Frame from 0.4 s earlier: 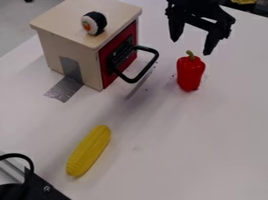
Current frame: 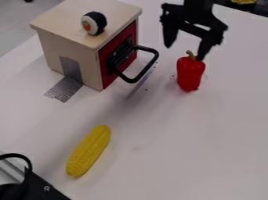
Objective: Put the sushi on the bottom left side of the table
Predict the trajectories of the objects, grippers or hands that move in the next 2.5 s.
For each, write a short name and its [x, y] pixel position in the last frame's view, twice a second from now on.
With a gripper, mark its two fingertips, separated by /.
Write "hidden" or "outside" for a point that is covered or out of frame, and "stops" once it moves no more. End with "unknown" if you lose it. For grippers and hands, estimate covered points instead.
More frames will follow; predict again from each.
toy sushi roll: [94, 23] [94, 23] [94, 23] [88, 24] [85, 32] [76, 48]
black robot gripper: [168, 47]/[199, 60] [117, 18]/[147, 26] [82, 8]/[111, 12] [88, 29]/[104, 33] [102, 35]/[110, 39] [80, 62]/[87, 66]

